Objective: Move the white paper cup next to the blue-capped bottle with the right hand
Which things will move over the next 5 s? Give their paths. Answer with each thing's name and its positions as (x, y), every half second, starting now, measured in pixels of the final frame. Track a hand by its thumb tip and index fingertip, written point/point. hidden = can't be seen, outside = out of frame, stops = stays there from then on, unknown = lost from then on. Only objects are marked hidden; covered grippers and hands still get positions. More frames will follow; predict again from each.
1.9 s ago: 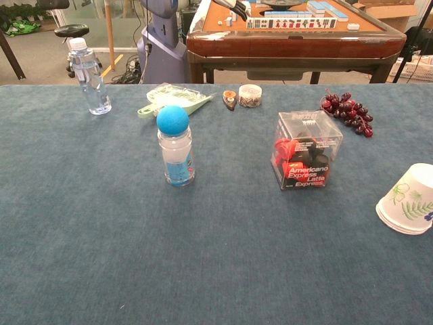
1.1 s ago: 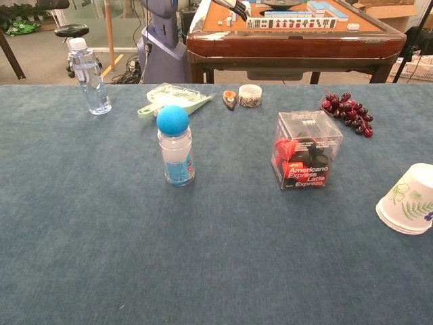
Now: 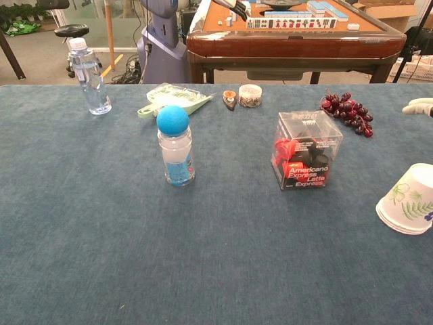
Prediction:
white paper cup with leaf print: (411, 199) (409, 199) (390, 200) (381, 201) (383, 203) (379, 204) (367, 207) (349, 209) (329, 213) (307, 218) (286, 226)
right robot hand: (432, 175)/(403, 110) (430, 186)/(388, 120) (412, 185)/(374, 121) (403, 183)/(378, 137) (409, 185)/(403, 165) (405, 194)/(410, 175) (394, 198)/(401, 179) (374, 200)/(381, 182) (353, 204)/(358, 187) (330, 207)/(331, 190) (309, 212)/(306, 193)

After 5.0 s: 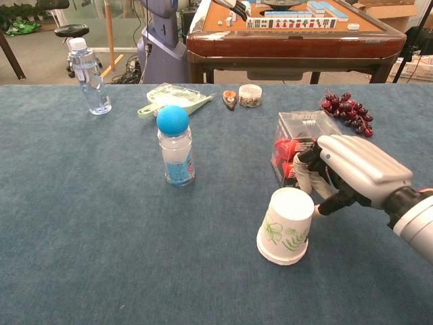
white paper cup with leaf print: (286, 226) (279, 231) (279, 231) (279, 231) (279, 231) (278, 230) (273, 224) (264, 212) (255, 201) (247, 193) (241, 186)
right robot hand: (309, 212)/(306, 193) (306, 214)/(304, 194) (332, 208)/(328, 180) (344, 219)/(310, 160) (311, 239)/(261, 162) (290, 251)/(233, 165) (285, 245)/(234, 163) (276, 234)/(231, 156) (267, 223)/(224, 147) (259, 214)/(220, 140) (253, 207)/(218, 135)

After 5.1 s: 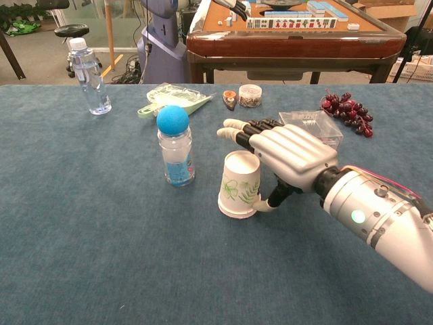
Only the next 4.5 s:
white paper cup with leaf print: (239, 185) (239, 183) (239, 183) (237, 179) (237, 171) (238, 163) stops
right robot hand: (252, 205)/(217, 133) (244, 200)/(207, 122) (237, 204)/(198, 127) (235, 199)/(201, 126) (236, 190)/(205, 119) (238, 181)/(212, 110) (248, 169)/(215, 91) (338, 125)/(301, 50) (408, 65)/(406, 0) outside

